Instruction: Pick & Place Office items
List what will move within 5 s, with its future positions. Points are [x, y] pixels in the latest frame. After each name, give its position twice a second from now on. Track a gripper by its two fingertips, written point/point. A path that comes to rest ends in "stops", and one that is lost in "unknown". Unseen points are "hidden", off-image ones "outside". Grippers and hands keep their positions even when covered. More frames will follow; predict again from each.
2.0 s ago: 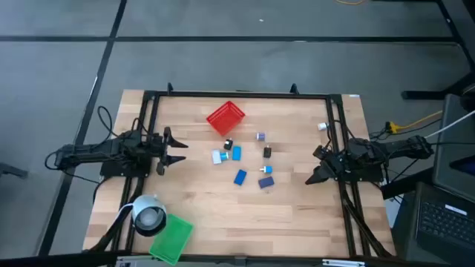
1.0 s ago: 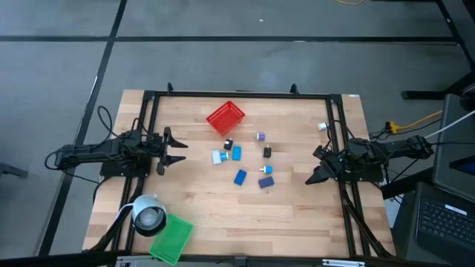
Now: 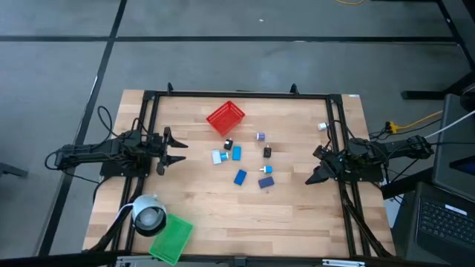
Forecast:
robot's left gripper: [188, 148]/[187, 158] [188, 146]/[187, 157] [188, 140]/[188, 150] [187, 138]/[187, 148] [187, 138]/[187, 148] [187, 137]/[187, 147] [184, 128]/[186, 137] [184, 129]/[186, 138] [179, 118]/[184, 127] [187, 124]/[192, 134] [199, 131]/[202, 141]
robot's right gripper: [310, 180]/[306, 184] [310, 180]/[306, 184] [310, 180]/[306, 184] [310, 180]/[306, 184] [299, 156]/[296, 159] [296, 148]/[300, 134] [300, 136]/[306, 124] [321, 113]/[334, 111] [317, 114]/[332, 111] [315, 114]/[329, 107] [317, 109]/[331, 102]

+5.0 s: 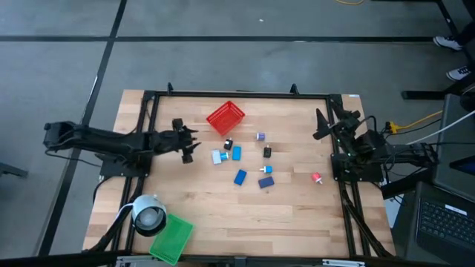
robot's left gripper: [199, 131]/[202, 141] [199, 115]/[204, 124] [210, 131]/[213, 142] [218, 143]/[217, 154] [217, 151]/[213, 161] [217, 153]/[211, 162] [221, 150]/[215, 159] [222, 154]/[216, 161] [220, 155]/[215, 163] [218, 156]/[215, 164] [221, 160]/[218, 166]
robot's right gripper: [317, 109]/[331, 102] [316, 110]/[329, 102] [313, 115]/[323, 105] [312, 116]/[321, 106] [311, 118]/[319, 107] [310, 120]/[318, 108] [310, 121]/[318, 109] [310, 121]/[317, 109] [309, 125]/[314, 112] stops

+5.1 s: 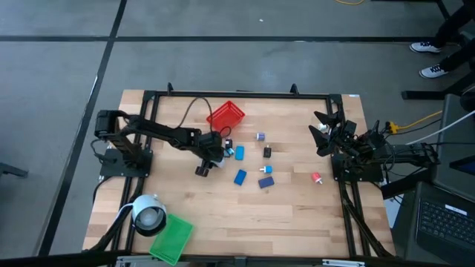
pale blue eraser: [219, 162] [208, 187] [194, 210] [198, 214] hidden [181, 229] hidden hidden hidden [171, 247] [171, 247]
robot's left gripper: [221, 160]/[219, 167] [212, 188]/[208, 193] [198, 209]/[193, 215] [200, 211]/[195, 218] [190, 210]/[189, 219] [177, 226]/[177, 235] [174, 232]/[174, 241] [175, 239]/[175, 248] [170, 235]/[172, 247] [181, 215]/[181, 227] [189, 208]/[188, 217]

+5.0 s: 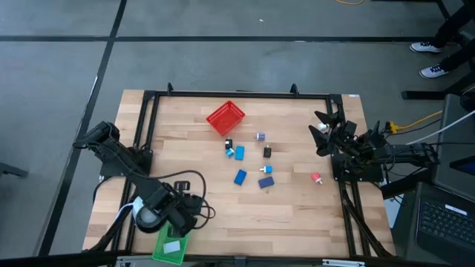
pale blue eraser: [171, 247] [171, 247] [171, 247] [171, 247] [171, 247] [174, 244] [178, 229] [185, 213] [191, 203] stops
green plastic basket: [172, 242] [172, 242] [172, 242] [172, 242] [172, 242] [173, 238] [178, 221] [186, 204] [191, 194] stops
robot's left gripper: [189, 208]/[188, 217] [186, 221]/[186, 222] [183, 227]/[183, 227] [184, 228]/[184, 228] [183, 229]/[183, 229] [178, 221]/[178, 221] [190, 206]/[190, 206] [202, 187]/[202, 187] [202, 186]/[202, 187] [221, 143]/[224, 151] [235, 130]/[245, 139]

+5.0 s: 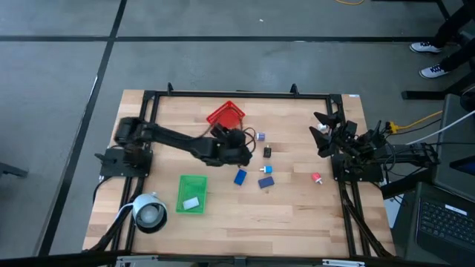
robot's left gripper: [235, 130]/[245, 139] [236, 148]/[247, 156] [234, 168]/[246, 174] [236, 176]/[248, 181] [235, 176]/[245, 180] [246, 173]/[251, 177] [219, 181]/[224, 188] [189, 196]/[193, 202] [189, 193]/[193, 199] [188, 190]/[194, 199] [220, 171]/[229, 180]
robot's right gripper: [310, 127]/[314, 113] [307, 140]/[306, 124] [309, 145]/[306, 128] [310, 148]/[307, 130] [309, 149]/[305, 132] stops

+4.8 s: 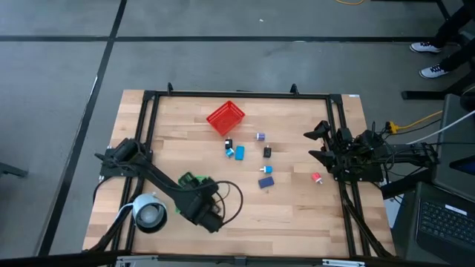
navy eraser: [266, 182] [266, 182] [266, 182] hidden hidden hidden hidden hidden [237, 176] hidden hidden
robot's left gripper: [200, 184]/[208, 193] [249, 169]/[255, 181] [267, 162]/[269, 173] [270, 168]/[273, 178] [270, 172]/[273, 182] [264, 176]/[268, 187] [266, 177]/[270, 187] [265, 180]/[268, 186] [262, 177]/[265, 184] [204, 184]/[210, 190] [185, 196]/[191, 200]

